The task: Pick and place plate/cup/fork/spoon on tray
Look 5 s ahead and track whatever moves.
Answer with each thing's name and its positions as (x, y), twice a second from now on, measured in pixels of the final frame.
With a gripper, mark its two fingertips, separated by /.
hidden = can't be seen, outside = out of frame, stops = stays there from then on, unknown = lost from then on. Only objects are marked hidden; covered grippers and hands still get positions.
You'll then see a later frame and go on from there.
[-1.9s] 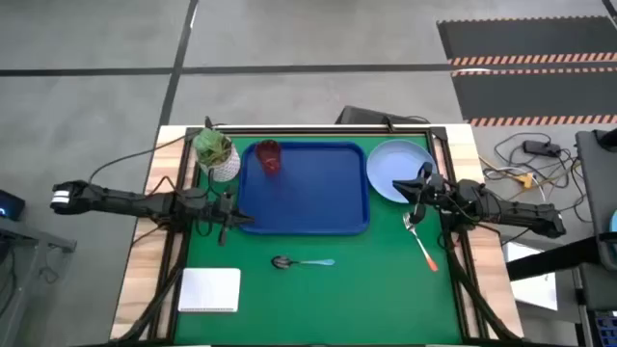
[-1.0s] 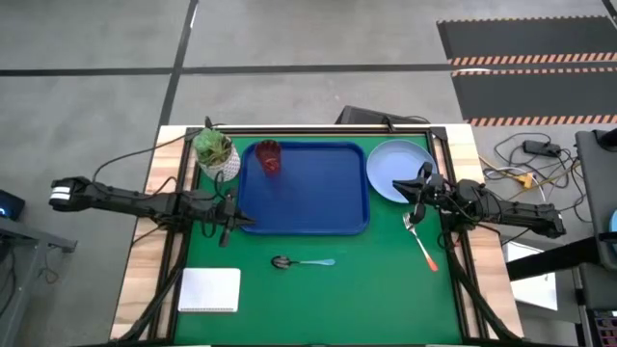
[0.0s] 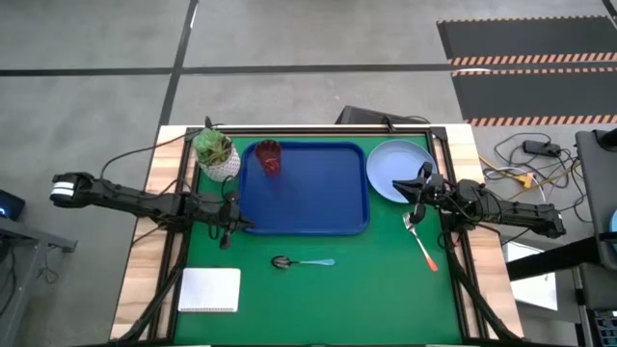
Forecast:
left gripper: (255, 224)/(255, 226) (255, 225)/(255, 227) (261, 207)/(261, 210) (230, 193)/(230, 196) (229, 199)/(228, 202) (229, 203)/(228, 206) (229, 196)/(229, 199) (242, 190)/(242, 193) (258, 184)/(258, 187) (274, 179)/(274, 182) (274, 171)/(274, 176)
right gripper: (392, 181)/(392, 184) (392, 181)/(392, 184) (391, 181)/(391, 184) (392, 181)/(392, 183) (397, 177)/(397, 180) (408, 172)/(408, 175) (407, 178)/(407, 181) (405, 181)/(405, 184) (405, 184)/(405, 187) stops

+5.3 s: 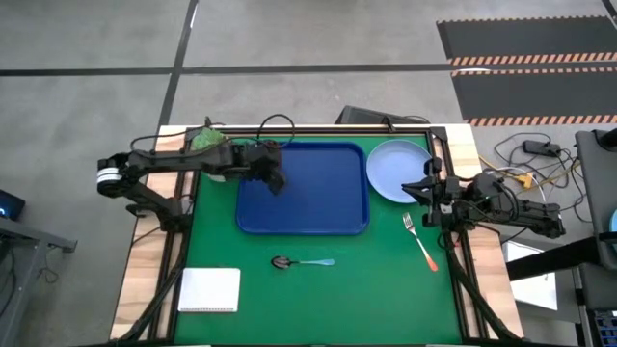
left gripper: (274, 166)/(275, 172) (267, 158)/(269, 169) (266, 156)/(270, 172) (265, 156)/(271, 170) (257, 156)/(265, 168) (256, 156)/(264, 168) (255, 155)/(263, 169) (271, 173)/(275, 186) (287, 191)/(287, 203) (289, 195)/(287, 206) (281, 188)/(279, 200)
right gripper: (401, 185)/(401, 188) (401, 185)/(401, 188) (401, 185)/(401, 188) (401, 185)/(401, 188) (401, 185)/(401, 188) (401, 185)/(401, 188) (401, 185)/(401, 188) (395, 189)/(395, 192) (389, 192)/(389, 195) (386, 188)/(386, 191) (385, 179)/(385, 182)

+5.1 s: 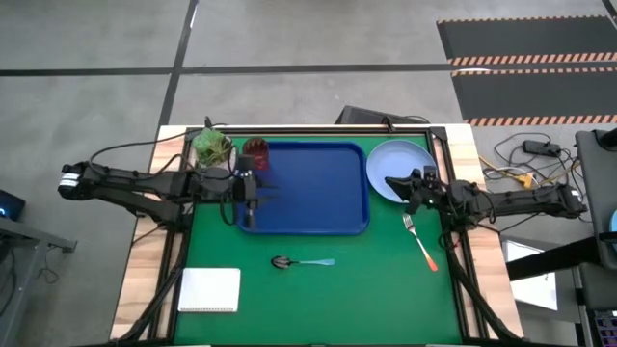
light blue plate: (401, 171) (401, 171) (401, 171) (401, 171) (401, 171) (401, 171) (401, 171) (397, 169) (373, 161) (343, 162) (320, 169)
left gripper: (280, 187)/(278, 199) (271, 182)/(270, 194) (262, 176)/(263, 189) stops
right gripper: (385, 177)/(385, 180) (384, 179)/(382, 186) (384, 180)/(380, 191) (387, 184)/(382, 196) (390, 188)/(385, 200) (391, 194)/(388, 202) (390, 197)/(389, 200) (388, 193)/(386, 197) (370, 186)/(368, 190) (344, 188)/(343, 192) (323, 194)/(323, 198)

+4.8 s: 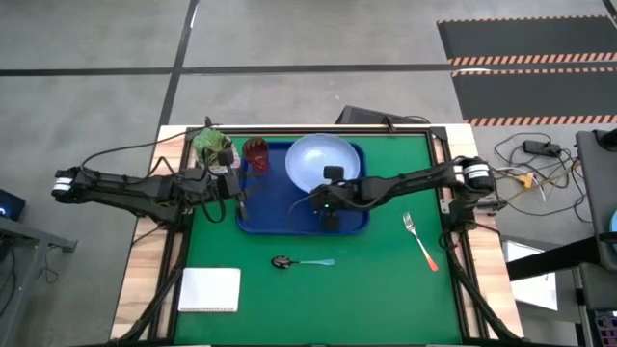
light blue plate: (323, 165) (316, 173) (314, 177) stops
right gripper: (326, 191)/(325, 195) (320, 198)/(320, 202) (318, 201)/(317, 205) (319, 203)/(318, 206) (320, 203)/(319, 207) (320, 203)/(319, 207) (321, 205)/(320, 208) (321, 205)/(320, 209) (321, 205)/(320, 210) (322, 203)/(320, 213) (323, 200)/(321, 214)

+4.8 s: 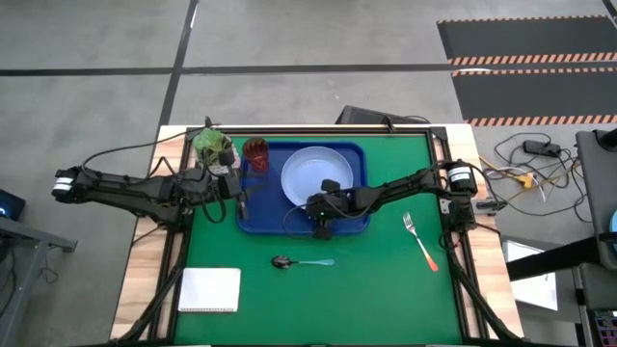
left gripper: (264, 173)/(266, 187) (264, 173)/(266, 186) (265, 171)/(266, 184) (274, 187)/(275, 197) (282, 212)/(282, 221) (282, 237)/(279, 247) (283, 256)/(277, 268) (283, 256)/(277, 268) (283, 258)/(279, 267) (284, 259)/(282, 264) (285, 254)/(283, 259)
right gripper: (322, 201)/(320, 215) (325, 199)/(322, 213) (328, 219)/(328, 231) (335, 223)/(337, 234) (343, 220)/(346, 230) stops

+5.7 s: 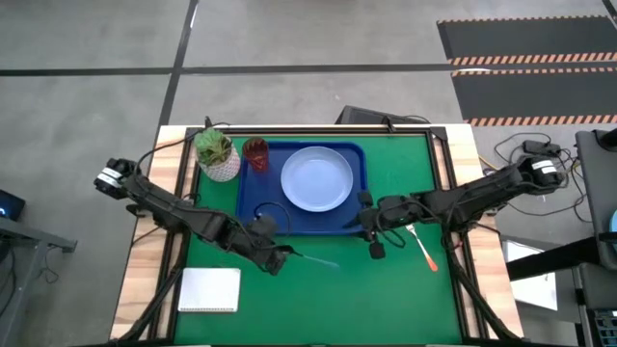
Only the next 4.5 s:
spoon with blue handle: (307, 256) (303, 250) (300, 243) (299, 239) (298, 239) (298, 237) (307, 219) (315, 196) (315, 188) (315, 187)
left gripper: (287, 248)/(285, 252) (284, 242)/(282, 246) (280, 236)/(279, 240) (279, 233)/(278, 237) (280, 231)/(278, 240) (276, 227)/(273, 243) (275, 217)/(274, 233) (297, 203)/(299, 220) (310, 190)/(317, 201) (313, 179)/(319, 188)
right gripper: (342, 227)/(347, 237) (324, 231)/(328, 242) (305, 235)/(309, 246) (298, 235)/(301, 245) (299, 238)/(300, 242) (301, 237)/(302, 241) (314, 218)/(314, 222) (320, 198)/(319, 201) (319, 188)/(318, 191) (318, 186)/(317, 189)

